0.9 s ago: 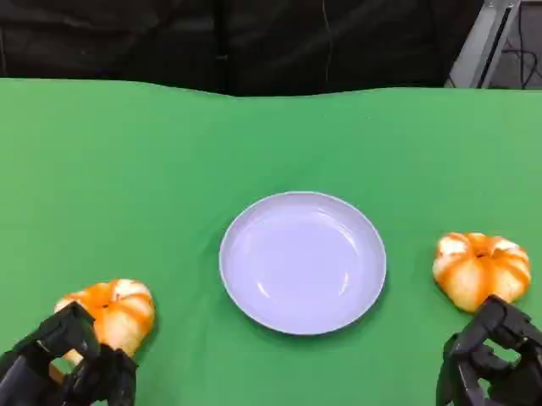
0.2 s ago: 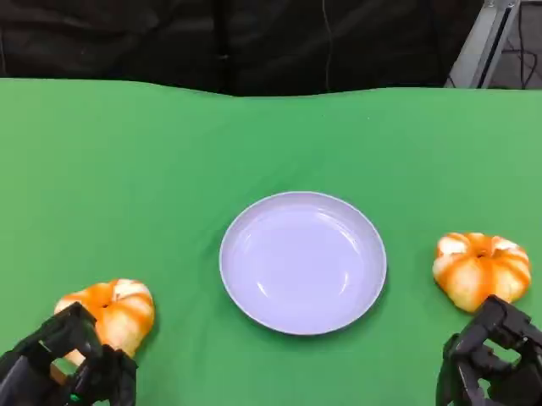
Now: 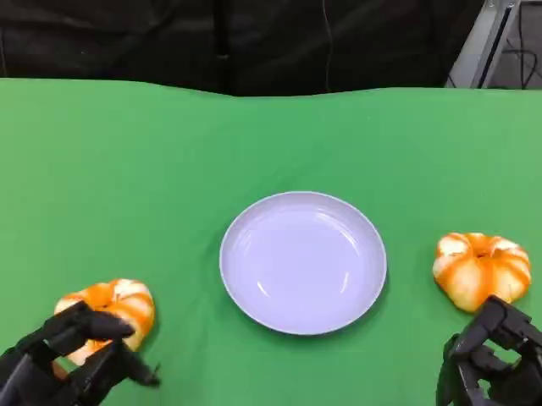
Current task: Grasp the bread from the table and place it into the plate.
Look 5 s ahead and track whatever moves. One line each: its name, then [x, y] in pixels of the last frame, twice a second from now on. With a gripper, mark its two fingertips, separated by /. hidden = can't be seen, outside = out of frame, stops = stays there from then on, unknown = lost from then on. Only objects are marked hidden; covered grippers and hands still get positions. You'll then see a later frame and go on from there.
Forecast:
orange-striped round bread: [105, 324] [105, 324] [105, 324] [107, 320] [109, 314] [117, 294] [152, 258] [239, 229] [294, 235] [295, 257] [295, 283]
left black robot gripper: [158, 381]/[134, 331] [156, 392]/[150, 294] [134, 378]/[125, 274] [133, 371]/[120, 280] [134, 360]/[119, 279] [138, 333]/[124, 263] [172, 295]/[157, 229] [253, 268]/[247, 201] [300, 275]/[307, 211] [296, 295]/[314, 235] [275, 322]/[303, 236]

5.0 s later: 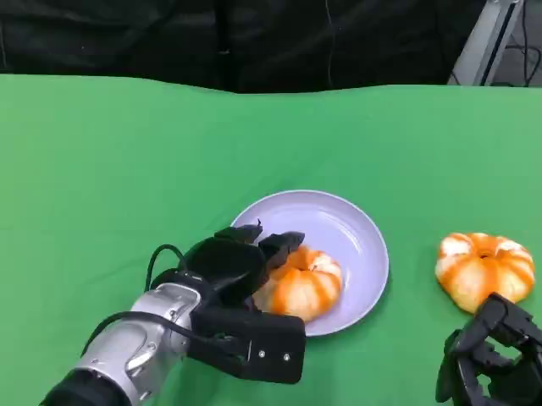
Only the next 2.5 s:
left black robot gripper: [275, 322]/[303, 236] [296, 306]/[301, 217] [193, 279]/[206, 259] [121, 376]/[109, 354] [117, 385]/[107, 364] [119, 383]/[109, 362]

